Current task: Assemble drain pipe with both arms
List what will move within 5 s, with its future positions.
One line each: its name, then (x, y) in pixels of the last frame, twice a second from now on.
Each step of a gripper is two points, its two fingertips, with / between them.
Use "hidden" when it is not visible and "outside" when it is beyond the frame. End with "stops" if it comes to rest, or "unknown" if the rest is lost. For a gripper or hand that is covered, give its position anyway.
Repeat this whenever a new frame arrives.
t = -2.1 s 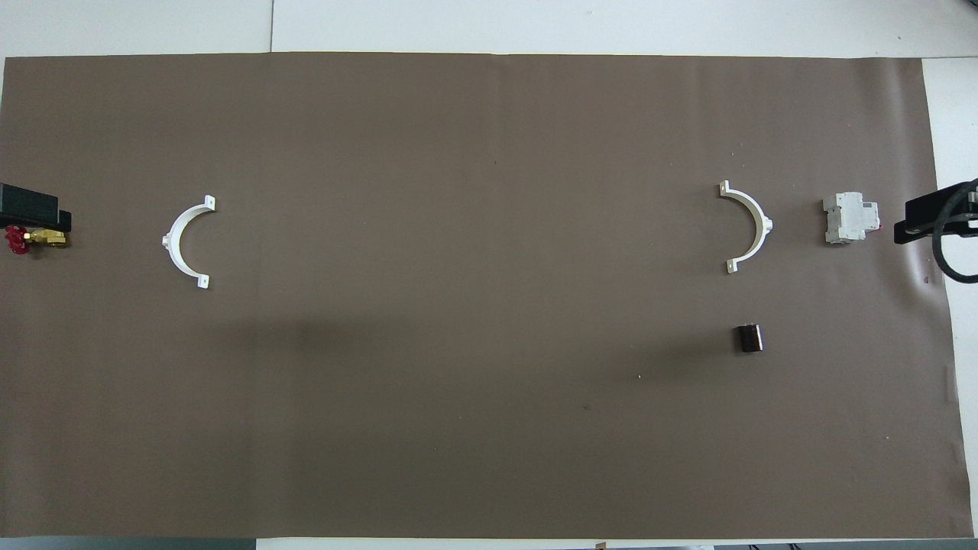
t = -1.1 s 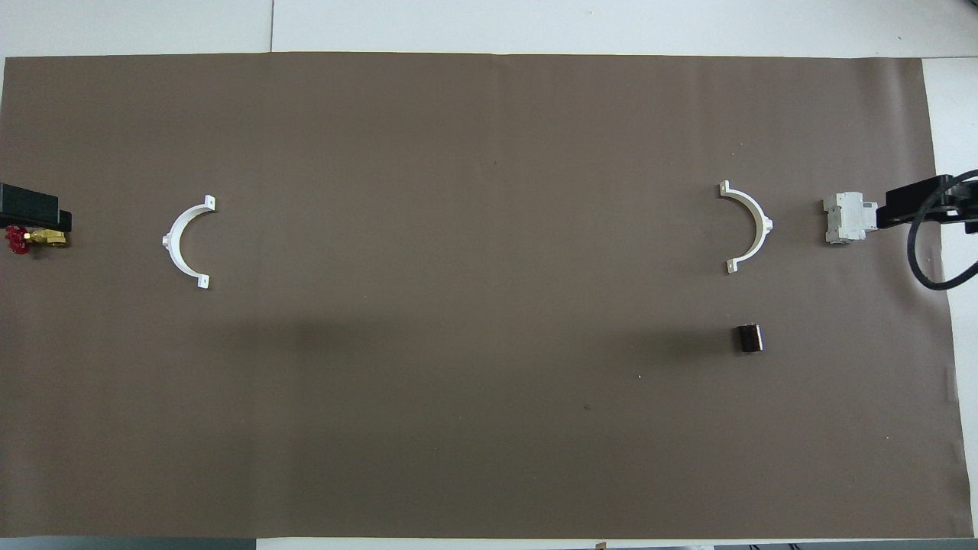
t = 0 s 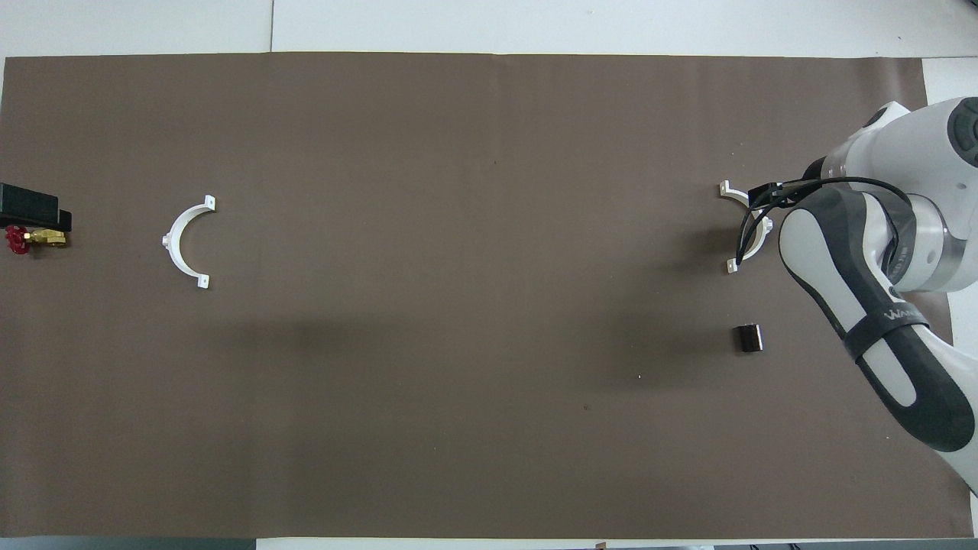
white half-ring pipe clamp: (188, 241) (188, 241) (188, 241) (188, 241) (188, 241) (188, 241) (188, 241) (188, 239) (187, 234) (181, 225) (180, 214)
white half-ring pipe clamp: (747, 226) (747, 226) (747, 226) (747, 226) (728, 217) (644, 204) (540, 218) (508, 231) (505, 240) (510, 252) (506, 256)
robot's left gripper: (59, 221)/outside (61, 223)/outside (65, 224)/outside (99, 221)/(26, 227) (151, 230)/(88, 235) (171, 230)/(115, 236) (188, 234)/(142, 238) (174, 236)/(162, 237) (172, 233)/(161, 234) (162, 219)/(149, 220) (164, 208)/(151, 208)
robot's right gripper: (797, 202)/(751, 206) (786, 210)/(748, 214) (775, 220)/(747, 225) (766, 224)/(751, 227) (753, 211)/(741, 213) (646, 195)/(633, 194) (548, 229)/(536, 228) (521, 229)/(509, 229) (527, 247)/(515, 247) (529, 250)/(518, 250) (523, 255)/(511, 256)

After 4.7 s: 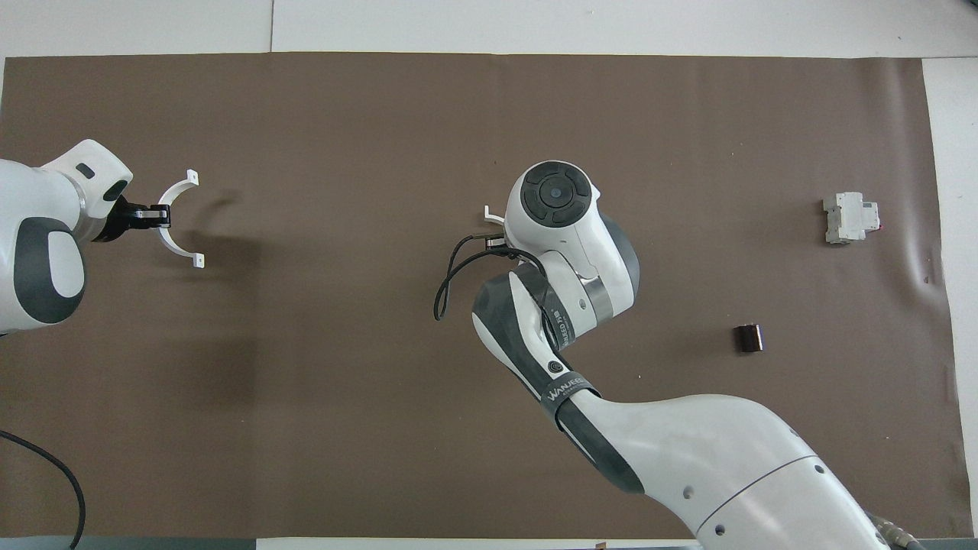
white half-ring pipe clamp: (177, 220) (182, 209) (190, 209) (212, 209) (319, 218) (397, 237) (447, 251) (456, 256) stops
robot's left gripper: (161, 214)/(148, 215) (174, 208)/(161, 208) (182, 208)/(169, 208) (198, 208)/(185, 207) (307, 218)/(294, 218) (407, 240)/(395, 242) (436, 253)/(424, 254) (439, 254)/(428, 255) stops
robot's right gripper: (530, 251)/(518, 252) (522, 255)/(510, 256) (524, 255)/(512, 255) (539, 245)/(494, 246) (658, 194)/(594, 184) (866, 209)/(790, 199) (929, 243)/(845, 235) (955, 256)/(870, 245) (950, 256)/(865, 245) stops

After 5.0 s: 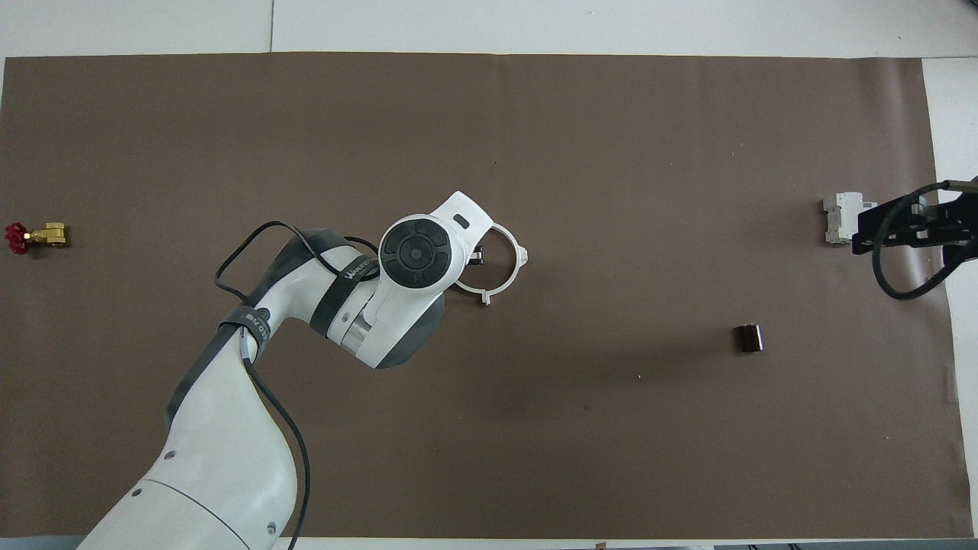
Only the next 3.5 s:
robot's left gripper: (447, 256)/(435, 257) (450, 255)/(439, 256) (452, 255)/(438, 256) (470, 254)/(419, 257) (404, 224)/(346, 231) (294, 200)/(232, 210) (172, 200)/(101, 207) (91, 207)/(12, 214)

